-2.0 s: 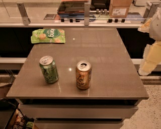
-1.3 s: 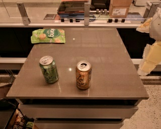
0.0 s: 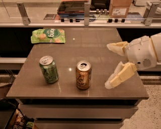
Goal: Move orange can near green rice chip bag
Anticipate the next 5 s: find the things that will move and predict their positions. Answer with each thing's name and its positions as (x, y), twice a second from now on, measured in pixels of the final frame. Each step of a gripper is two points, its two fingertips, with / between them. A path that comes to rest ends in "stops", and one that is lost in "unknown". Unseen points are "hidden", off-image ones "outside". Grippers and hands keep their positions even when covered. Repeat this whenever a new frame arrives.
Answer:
orange soda can: (84, 75) (84, 75) (84, 75) (84, 75) (84, 75) (83, 75) (83, 75) (83, 74) (84, 72) (94, 60) (99, 46)
white gripper with yellow fingers: (107, 46)/(107, 86) (100, 49)/(95, 88) (95, 51)/(85, 88) (93, 52)/(78, 88) (91, 53)/(72, 88) (86, 56)/(71, 81) (80, 59)/(71, 75) (79, 59)/(72, 73) (80, 57)/(73, 71) (91, 45)/(84, 56) (97, 31)/(90, 41)

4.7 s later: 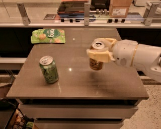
orange soda can: (97, 56) (100, 41) (103, 27) (95, 20) (89, 18) (84, 19) (79, 21) (75, 24) (71, 27) (69, 29) (69, 31)
white gripper with yellow fingers: (95, 40)/(87, 51) (98, 27)/(91, 36) (102, 13)/(95, 20) (93, 7)/(86, 14) (87, 6)/(80, 12) (82, 7)/(75, 13) (77, 10)/(72, 16) (73, 13)/(68, 18) (68, 17)/(63, 22) (66, 19)/(62, 24) (66, 21)/(61, 26)

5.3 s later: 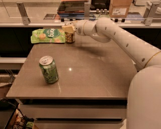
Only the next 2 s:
white gripper with yellow fingers: (67, 23)/(62, 27) (68, 23)/(63, 27) (67, 23)/(62, 27) (68, 23)/(61, 29) (70, 22)/(58, 32)

